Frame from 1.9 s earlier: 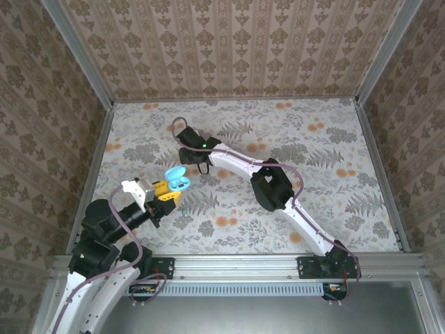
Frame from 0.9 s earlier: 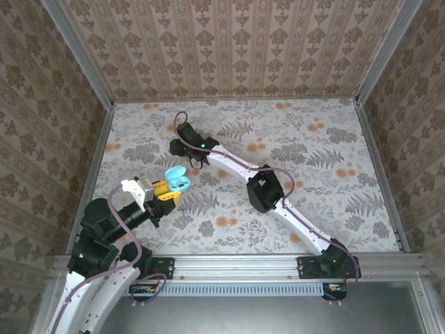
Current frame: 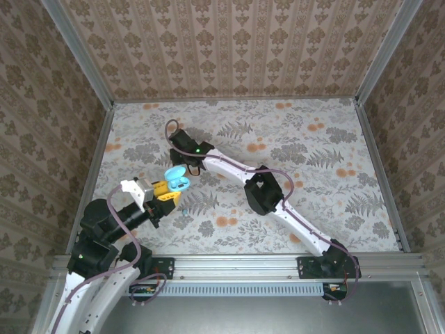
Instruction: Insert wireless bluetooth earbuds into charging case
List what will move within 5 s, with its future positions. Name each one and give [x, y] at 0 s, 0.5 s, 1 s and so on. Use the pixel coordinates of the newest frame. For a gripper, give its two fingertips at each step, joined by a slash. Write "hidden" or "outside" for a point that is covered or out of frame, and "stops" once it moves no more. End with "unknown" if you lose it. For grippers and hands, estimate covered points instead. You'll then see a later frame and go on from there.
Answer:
light blue charging case: [177, 178] [177, 179] [178, 178] [178, 178] [178, 178] [178, 178] [180, 178] [193, 173] [205, 174] stops
robot's left gripper: [173, 185]/[178, 190] [173, 185]/[178, 191] [174, 185]/[178, 190] [174, 185]/[178, 190] [173, 185]/[178, 190] [173, 185]/[178, 190] [176, 184]/[181, 189] [191, 179]/[195, 183] [202, 180]/[206, 184] stops
robot's right gripper: [173, 152]/[175, 152] [199, 167]/[201, 166] [188, 155]/[195, 153] [177, 159]/[186, 154] [174, 159]/[182, 154] [181, 163]/[184, 161] [211, 174]/[214, 173] [231, 169]/[234, 170] [251, 200]/[257, 200] [249, 193]/[259, 191] [252, 201]/[260, 197]

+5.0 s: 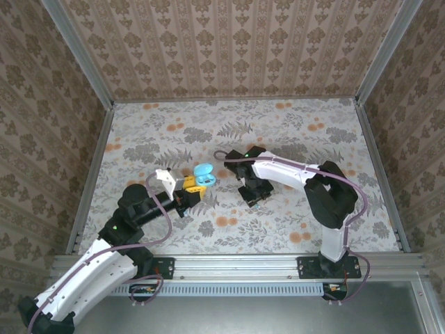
light blue charging case: [204, 175] [203, 176] [202, 177] [202, 177] [204, 175] [211, 170] [221, 173] stops
light blue earbud: [257, 205] [257, 205] [257, 205] hidden hidden hidden [227, 175] hidden hidden hidden hidden
robot's left gripper: [201, 181]/[204, 185] [199, 182]/[203, 186] [199, 183]/[203, 187] [199, 183]/[203, 187] [199, 182]/[203, 186] [207, 174]/[210, 180] [217, 177]/[220, 184] stops
robot's right gripper: [252, 201]/[259, 197] [250, 204]/[256, 200] [250, 203]/[255, 200] [251, 204]/[255, 201] [256, 199]/[259, 198] [251, 170]/[253, 170] [226, 170]/[228, 169] [214, 176]/[216, 175] [215, 172]/[218, 172] [212, 172]/[215, 172] [213, 173]/[218, 172]

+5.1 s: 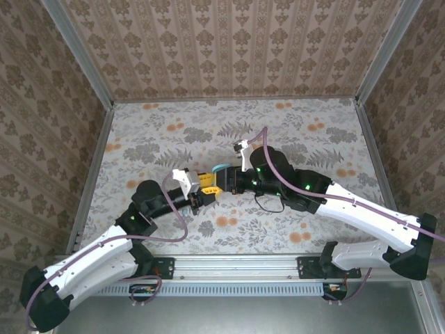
light blue earbud: hidden [219, 178] hidden hidden hidden hidden hidden [226, 184] stops
robot's right gripper: [213, 173]/[219, 172] [219, 171]/[226, 169] [214, 175]/[221, 173] [214, 176]/[222, 174] [215, 179]/[222, 177] [219, 177]/[223, 176] [219, 175]/[223, 174] [225, 175]/[229, 173] [231, 176]/[235, 173] [230, 179]/[233, 175] [229, 180]/[232, 176]

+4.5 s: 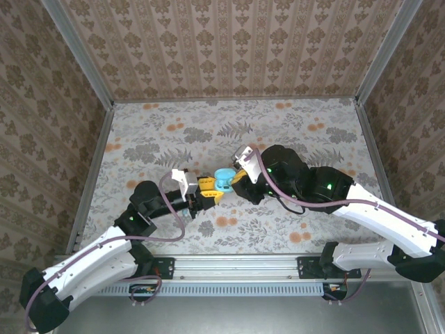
light blue charging case: [225, 180] [225, 180] [225, 180] [224, 180] [224, 176] [223, 173] [223, 171] [222, 172] stops
robot's left gripper: [220, 184]/[222, 190] [220, 185]/[222, 191] [220, 184]/[222, 190] [220, 183]/[222, 189] [219, 180]/[221, 186] [219, 177]/[221, 183] stops
robot's right gripper: [230, 179]/[233, 175] [229, 180]/[232, 176] [227, 184]/[232, 177] [240, 170]/[251, 161] [232, 172]/[243, 173] [224, 169]/[231, 173] [223, 170]/[226, 172] stops

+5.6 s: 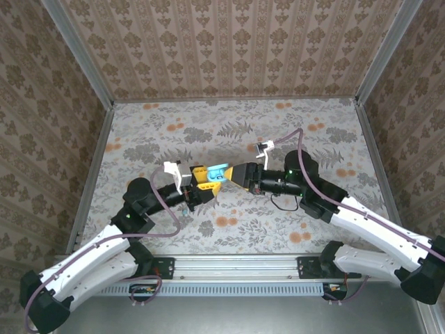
light blue charging case: [218, 173] [215, 173] [215, 174] [216, 177] [217, 179] [219, 180] [219, 181] [218, 179] [217, 178] [211, 177] [201, 181]
light blue earbud: [221, 176] hidden hidden hidden hidden hidden hidden [222, 182] [221, 181] [215, 180] [205, 184]
robot's left gripper: [216, 172]/[220, 181] [212, 171]/[216, 180] [213, 172]/[216, 180] [214, 177]/[218, 184] [214, 177]/[217, 185] [217, 180]/[220, 187] [217, 180]/[220, 188] [217, 180]/[219, 187] [216, 180]/[218, 187] [211, 178]/[213, 185] [199, 183]/[202, 191]
robot's right gripper: [224, 172]/[229, 175] [226, 174]/[231, 176] [219, 172]/[225, 173] [221, 168]/[228, 169] [231, 189]/[241, 178] [223, 185]/[233, 173] [220, 189]/[229, 175] [228, 169]/[240, 160] [232, 162]/[246, 155] [242, 166]/[256, 165] [210, 189]/[222, 188]

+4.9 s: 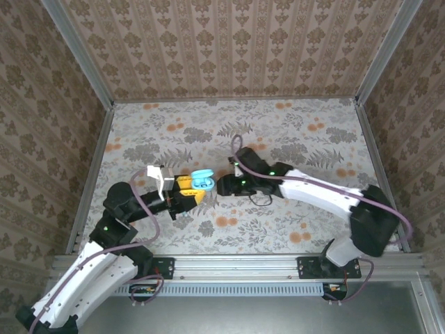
light blue charging case: [203, 180] [192, 183] [187, 186] [186, 187] [186, 188] [188, 186] [193, 181] [203, 172] [208, 169] stops
light blue earbud: [207, 183] [197, 186] [192, 189] [191, 190] [191, 191] [192, 189] [198, 183] [208, 175] [213, 171] hidden hidden
robot's left gripper: [201, 182]/[204, 189] [190, 184]/[193, 192] [185, 187]/[188, 196] [184, 188]/[187, 197] [184, 189]/[187, 198] [183, 188]/[187, 197] [192, 182]/[195, 190] [203, 173]/[206, 180] [206, 171]/[210, 178] stops
robot's right gripper: [217, 186]/[230, 185] [183, 202]/[195, 200] [178, 210]/[188, 206] [177, 210]/[186, 206] [180, 210]/[186, 207] [194, 207]/[199, 204] [218, 183]/[224, 182] [244, 166]/[250, 165] [224, 161]/[229, 159] [204, 164]/[210, 161] [198, 168]/[203, 165]

